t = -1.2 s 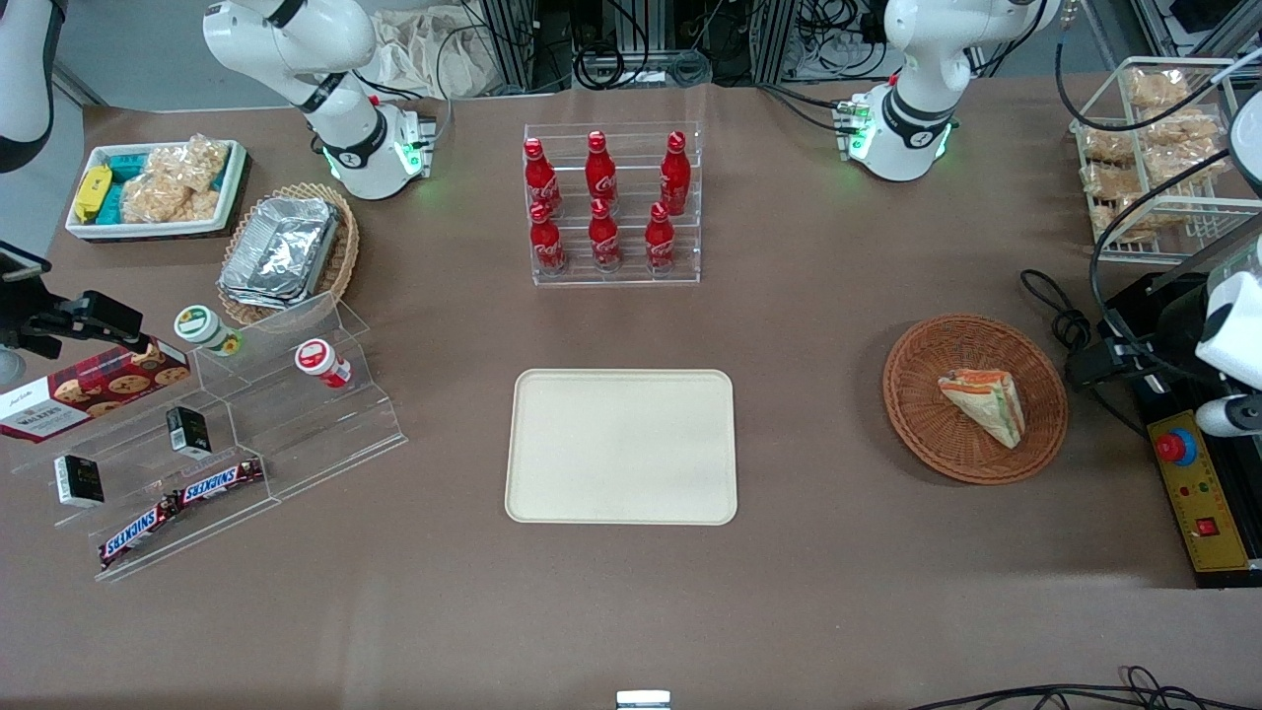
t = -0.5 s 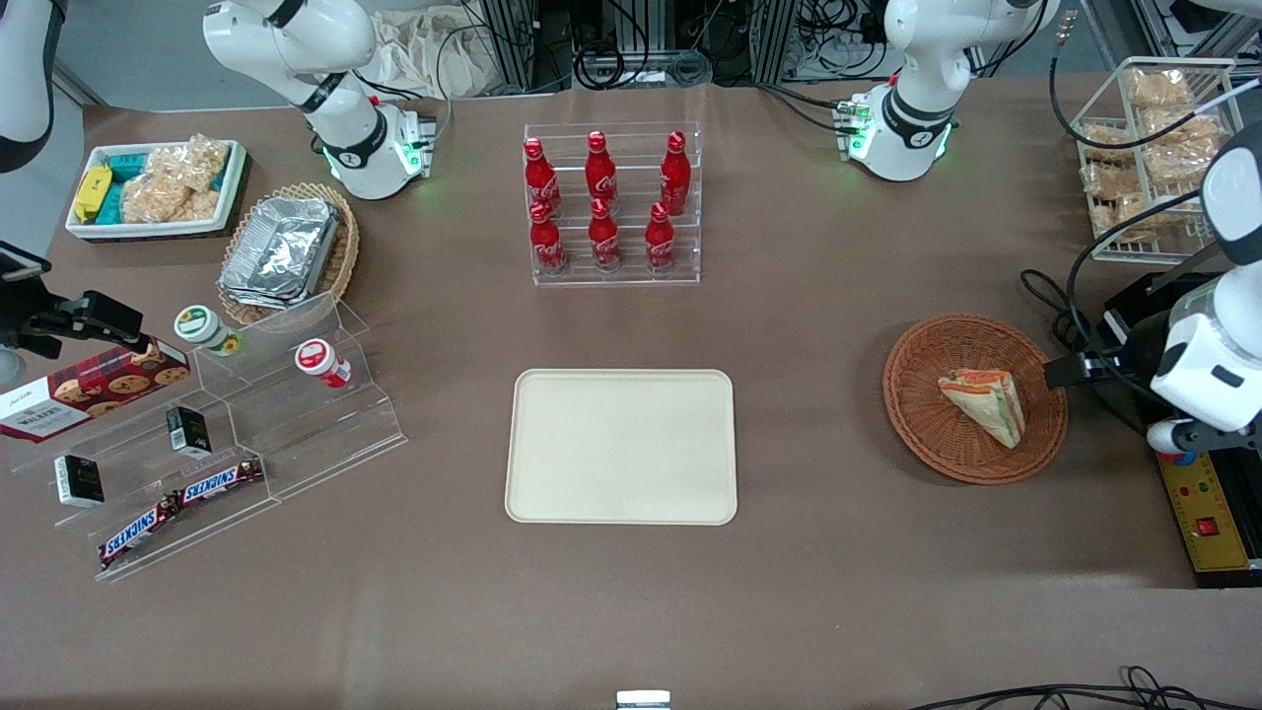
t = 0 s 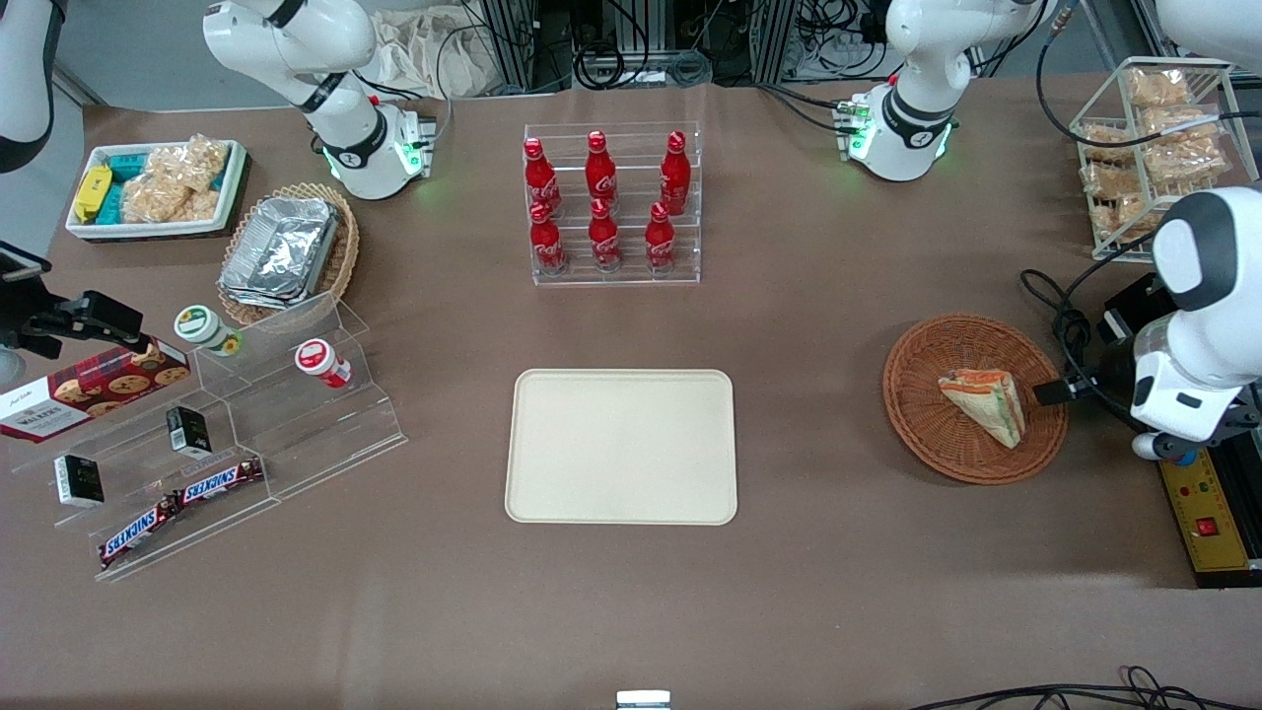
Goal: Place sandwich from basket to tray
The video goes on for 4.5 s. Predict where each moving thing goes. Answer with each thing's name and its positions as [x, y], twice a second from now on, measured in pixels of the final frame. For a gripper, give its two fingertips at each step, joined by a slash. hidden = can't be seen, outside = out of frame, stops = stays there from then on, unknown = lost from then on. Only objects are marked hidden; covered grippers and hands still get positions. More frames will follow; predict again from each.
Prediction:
wrapped triangular sandwich: [988, 402] [988, 402] [989, 394] [991, 385] [1026, 364] [1028, 351] [836, 406] hidden hidden [706, 440]
right gripper: [1035, 389]/[1039, 402] [1000, 398]/[1008, 414] [997, 391]/[1006, 407] [995, 385]/[1005, 400] [1027, 360]/[1036, 376] [1024, 339]/[1036, 351] [820, 386]/[848, 387] [714, 413]/[742, 415] [684, 423]/[713, 426] [699, 418]/[730, 422]

